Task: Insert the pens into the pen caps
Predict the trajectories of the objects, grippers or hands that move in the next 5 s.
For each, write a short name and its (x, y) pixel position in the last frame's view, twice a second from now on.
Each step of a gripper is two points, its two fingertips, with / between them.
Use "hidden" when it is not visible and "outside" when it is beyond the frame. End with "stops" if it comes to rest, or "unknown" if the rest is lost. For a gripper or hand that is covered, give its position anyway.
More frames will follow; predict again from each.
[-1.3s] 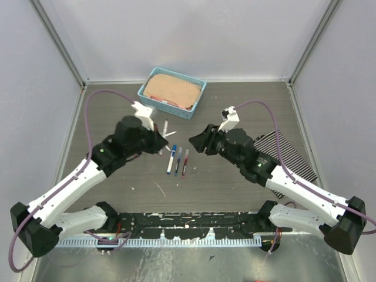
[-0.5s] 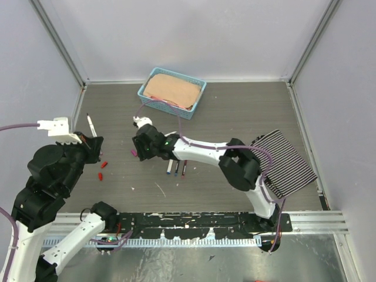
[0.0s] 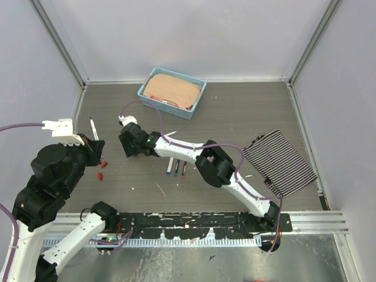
white marker pen: (96, 137) (99, 138) (102, 138) (104, 137) (117, 135) (126, 133) (127, 132) (128, 132) (129, 132) (147, 138) (168, 145)
robot's left gripper: (101, 140)/(101, 140) (106, 141)/(106, 141) (108, 142)/(108, 142) (107, 141)/(107, 141) (122, 138)/(122, 138) (128, 136)/(128, 136) (132, 136)/(132, 136) (132, 136)/(132, 136) (131, 136)/(131, 136) (145, 140)/(145, 140) (185, 155)/(185, 155)
robot's right gripper: (126, 152)/(134, 148) (129, 153)/(136, 149) (131, 154)/(133, 152) (146, 163)/(148, 162) (196, 167)/(198, 166) (209, 179)/(211, 179) (207, 182)/(212, 181) (207, 184)/(213, 182) (208, 183)/(210, 182) (204, 171)/(207, 170) (202, 138)/(205, 138)

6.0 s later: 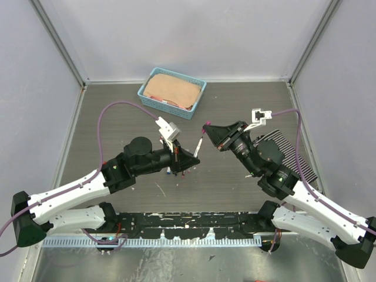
white marker pen: (196, 152) (196, 152) (195, 152) (195, 153) (194, 153) (193, 154) (193, 154) (193, 155) (192, 155) (191, 157) (188, 160)
magenta pen cap: (206, 127) (206, 128) (203, 130) (202, 130) (202, 132) (201, 133) (199, 136) (198, 138) (198, 139) (196, 141) (193, 145)
robot's right gripper: (205, 125)/(207, 125) (207, 125)/(208, 125) (203, 128)/(204, 128) (202, 129)/(204, 129) (201, 130)/(203, 130) (201, 132)/(203, 131) (198, 136)/(201, 136) (195, 125)/(207, 125) (195, 129)/(198, 129) (194, 131)/(196, 131) (189, 136)/(191, 136)

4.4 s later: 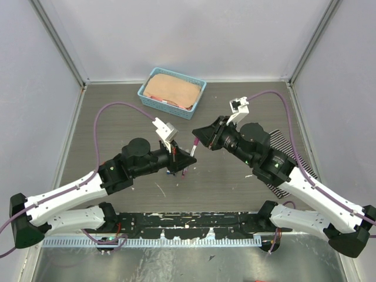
white marker pen: (191, 156) (188, 159) (187, 165) (189, 163) (188, 159) (190, 157) (191, 162) (194, 165) stops
magenta pen cap: (196, 140) (193, 144) (193, 150) (197, 149) (194, 144) (194, 143) hidden hidden hidden (199, 155) (199, 155)
robot's left gripper: (195, 157)/(195, 157) (192, 159)/(192, 159) (190, 164)/(190, 164) (190, 169)/(190, 169) (192, 160)/(192, 160) (190, 159)/(190, 159) (190, 165)/(190, 165) (192, 166)/(194, 166) (190, 166)/(195, 167) (164, 137)/(174, 138) (117, 145)/(126, 140)
robot's right gripper: (194, 131)/(196, 131) (190, 135)/(192, 135) (190, 142)/(192, 142) (192, 149)/(194, 149) (197, 144)/(211, 141) (218, 141)/(237, 141) (225, 148)/(242, 151) (225, 152)/(242, 154) (226, 153)/(243, 155) (225, 154)/(242, 156) (220, 155)/(236, 156)

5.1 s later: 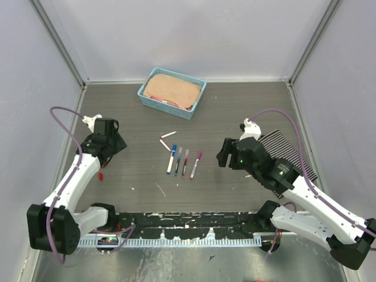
small red pen cap: (104, 164) (104, 164) (104, 164) (104, 164) (104, 164) (104, 164) (104, 164) (105, 164) hidden (146, 158) (146, 158)
robot's left gripper: (112, 150)/(122, 144) (105, 157)/(118, 147) (97, 158)/(110, 147) (94, 165)/(106, 156) (99, 165)/(110, 158) (97, 165)/(106, 157) (101, 167)/(108, 160) (102, 166)/(106, 161) (130, 155)/(135, 152) (141, 159)/(152, 155) (108, 158)/(118, 149)
robot's right gripper: (218, 155)/(235, 156) (216, 157)/(232, 157) (211, 160)/(226, 159) (207, 159)/(221, 157) stops

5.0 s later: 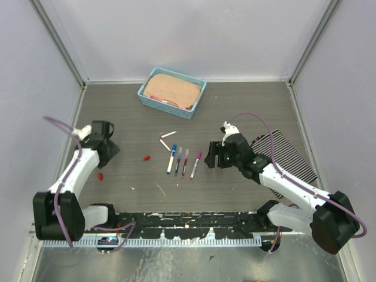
small red pen cap: (100, 176) (100, 176) (101, 176) (107, 173) (129, 165) (156, 173) stops
robot's left gripper: (104, 162)/(114, 152) (95, 174)/(102, 166) (97, 178)/(102, 172) (101, 174)/(101, 173) (134, 161)/(134, 160) (155, 172)/(160, 172) (156, 140)/(168, 142) (160, 132)/(170, 136) (164, 129)/(170, 134) (165, 132)/(169, 136) (166, 133)/(167, 134)
robot's right gripper: (206, 160)/(220, 158) (205, 161)/(219, 159) (205, 161)/(219, 159) (205, 161)/(219, 159) (206, 159)/(220, 157) (209, 155)/(223, 155) (213, 155)/(228, 156) (215, 158)/(231, 159) stops

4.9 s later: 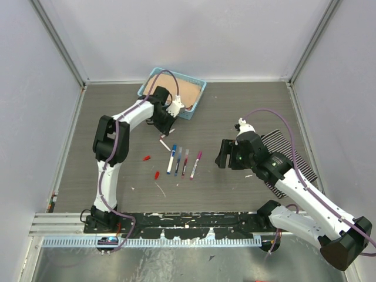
short white pen with red tip: (168, 133) (171, 119) (184, 129) (192, 139) (194, 142) (194, 142) (194, 142) (170, 133) (135, 133) (121, 140) (117, 146)
robot's left gripper: (166, 133)/(167, 134) (164, 113)/(164, 114) (183, 131)/(184, 131) (192, 142)/(192, 142) (194, 143)/(194, 143) (193, 143)/(196, 144) (197, 146)/(197, 146) (180, 141)/(180, 141) (136, 133)/(136, 133) (121, 145)/(121, 145) (120, 148)/(120, 148)
robot's right gripper: (217, 161)/(232, 161) (220, 154)/(236, 154) (211, 132)/(224, 132) (201, 131)/(210, 133) (195, 134)/(201, 136) (193, 138)/(194, 138) (192, 138)/(193, 138) (194, 134)/(203, 134) (167, 158)/(177, 156) (152, 170)/(162, 169) (156, 174)/(164, 173)

